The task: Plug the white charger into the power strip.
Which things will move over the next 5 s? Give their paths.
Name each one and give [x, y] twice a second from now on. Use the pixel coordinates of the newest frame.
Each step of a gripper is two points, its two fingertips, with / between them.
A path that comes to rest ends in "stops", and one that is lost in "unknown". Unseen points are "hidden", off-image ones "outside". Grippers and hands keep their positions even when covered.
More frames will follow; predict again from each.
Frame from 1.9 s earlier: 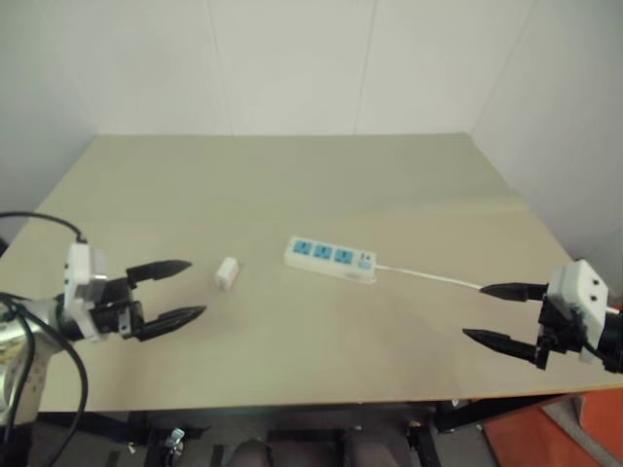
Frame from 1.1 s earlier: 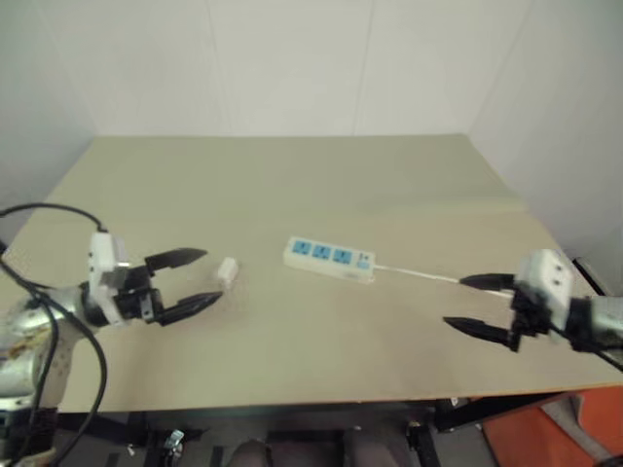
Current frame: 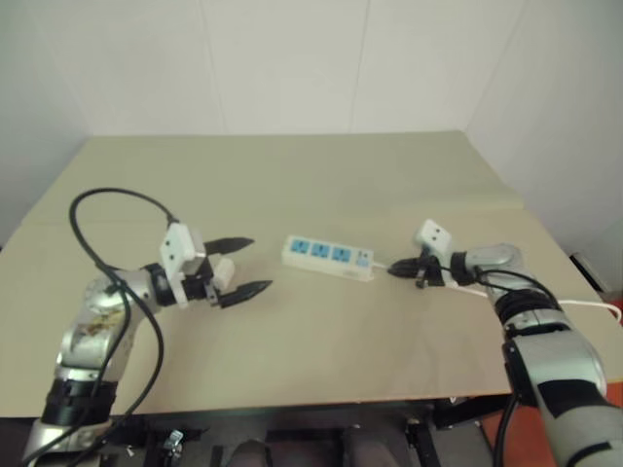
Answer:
white power strip with blue sockets: [330, 260] [343, 280] [349, 289] [349, 290] [348, 290] [347, 289] [346, 288] [342, 293] [323, 299] [314, 300] [310, 300]
left gripper: [255, 241]/[273, 282] [259, 250]/[275, 290] [265, 252]/[280, 292] [269, 251]/[283, 290] [271, 251]/[284, 291] [271, 252]/[285, 292] [271, 253]/[285, 293] [269, 232]/[291, 267] [223, 218]/[255, 232] [209, 229]/[246, 238] [205, 246]/[247, 254]
right gripper: [390, 267]/[386, 270] [408, 299]/[405, 305] [413, 299]/[401, 320] [400, 287]/[380, 318] [389, 286]/[365, 314] [385, 288]/[361, 315] [381, 290]/[357, 317] [379, 295]/[357, 321] [362, 295]/[344, 326] [353, 296]/[336, 328] [348, 297]/[331, 328]

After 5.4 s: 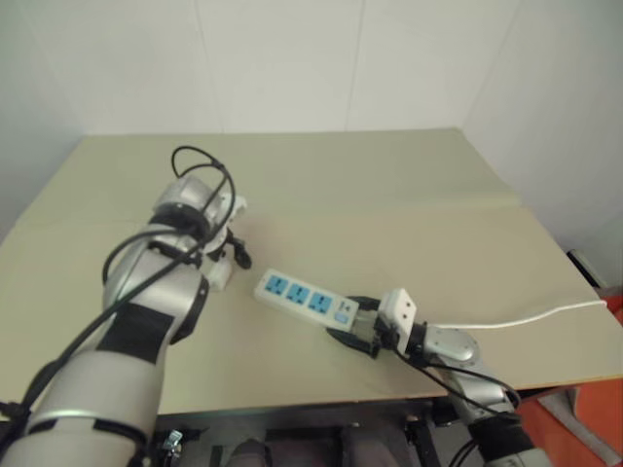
white charger: [220, 274] [229, 266] [240, 255] [260, 238] [295, 242] [305, 274] [308, 292] [311, 305] [308, 307] [301, 309] [296, 313]
white power strip with blue sockets: [306, 301] [306, 301] [306, 301] [305, 303] [299, 313] [294, 315] [291, 315] [288, 317] [288, 317] [283, 318] [280, 319]
left gripper: [201, 259]/[248, 267] [214, 253]/[252, 259] [229, 243]/[257, 246] [257, 224]/[274, 227] [304, 219]/[310, 228] [320, 251]/[320, 263] [324, 273]/[323, 286] [326, 286]/[325, 302] [323, 289]/[322, 305] [314, 291]/[313, 307] [310, 295]/[309, 311]
right gripper: [344, 298]/[326, 329] [344, 298]/[326, 329] [344, 298]/[326, 329] [344, 299]/[326, 331] [338, 301]/[326, 338] [331, 299]/[324, 337] [328, 299]/[320, 336] [326, 300]/[317, 338] [325, 300]/[317, 338] [321, 301]/[313, 339] [318, 302]/[311, 340]

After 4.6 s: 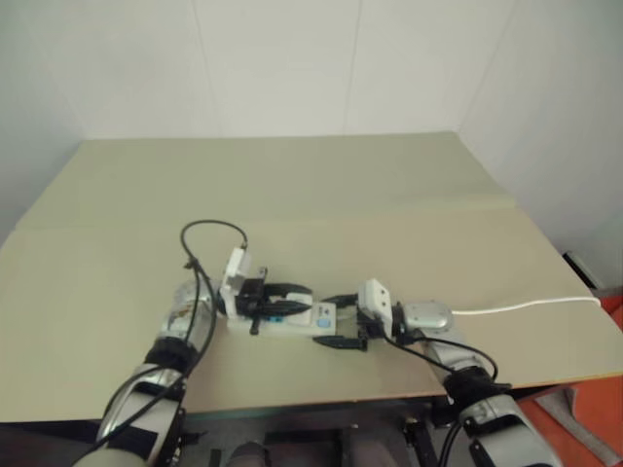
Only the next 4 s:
left gripper: [312, 292]/[311, 307] [309, 296]/[308, 312] [308, 298]/[307, 314] [307, 299]/[306, 315] [300, 289]/[299, 323] [289, 263]/[288, 303] [233, 224]/[239, 262] [201, 265]/[210, 303] [195, 267]/[203, 308]
right gripper: [320, 301]/[312, 339] [318, 302]/[310, 340] [317, 303]/[309, 341] [316, 304]/[309, 341] [317, 304]/[310, 342] [317, 304]/[311, 342] [332, 304]/[332, 344] [415, 295]/[415, 341] [437, 298]/[434, 347]

